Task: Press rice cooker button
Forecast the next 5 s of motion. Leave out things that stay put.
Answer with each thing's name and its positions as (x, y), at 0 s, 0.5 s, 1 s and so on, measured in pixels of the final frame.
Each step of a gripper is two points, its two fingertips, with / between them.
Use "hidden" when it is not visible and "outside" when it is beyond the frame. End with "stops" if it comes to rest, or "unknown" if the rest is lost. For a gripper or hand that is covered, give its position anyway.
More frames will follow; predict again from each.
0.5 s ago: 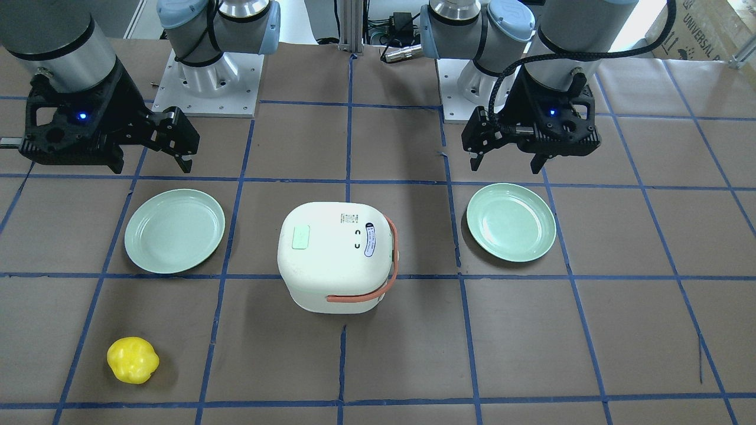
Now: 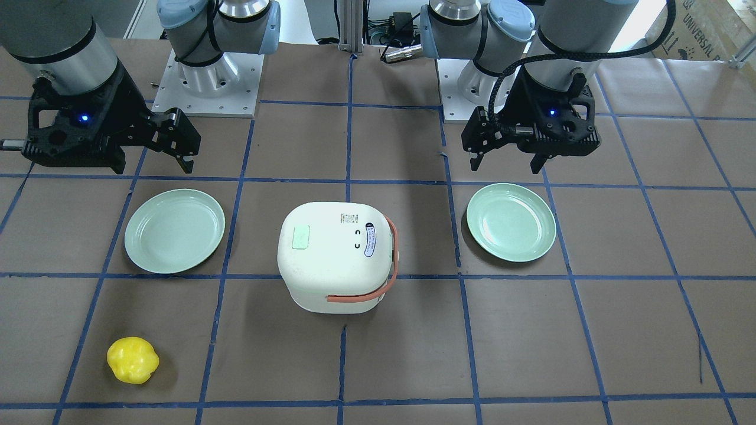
robot's right gripper: (188, 169)/(124, 169) (187, 169)/(123, 169) (186, 167)/(120, 167) (244, 166)/(182, 169) (296, 184)/(255, 189) (291, 210)/(287, 210) (294, 241)/(294, 241) (296, 245)/(296, 245) stops

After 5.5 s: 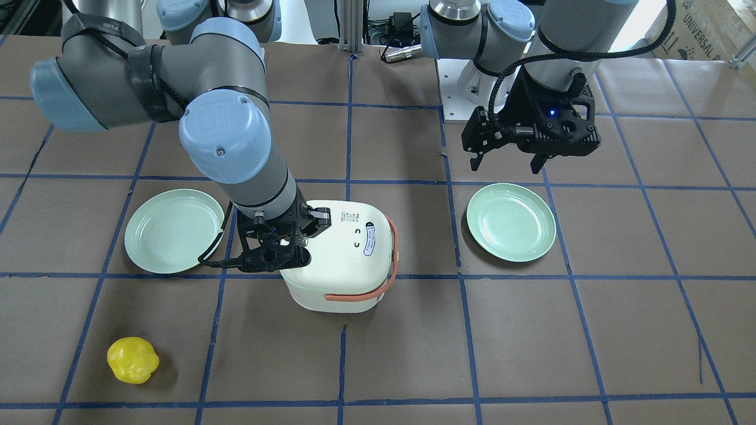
white rice cooker lid: (334, 241) (334, 241) (336, 240) (367, 226) (385, 218) stops
robot's right gripper: (301, 241)/(301, 241) (301, 242)/(301, 242) (299, 240)/(299, 240) (296, 209)/(273, 212) (223, 191)/(151, 203) (164, 154)/(97, 165) (153, 144)/(86, 148) (158, 139)/(90, 138) (159, 139)/(91, 138) (176, 137)/(110, 139) (181, 137)/(115, 139)

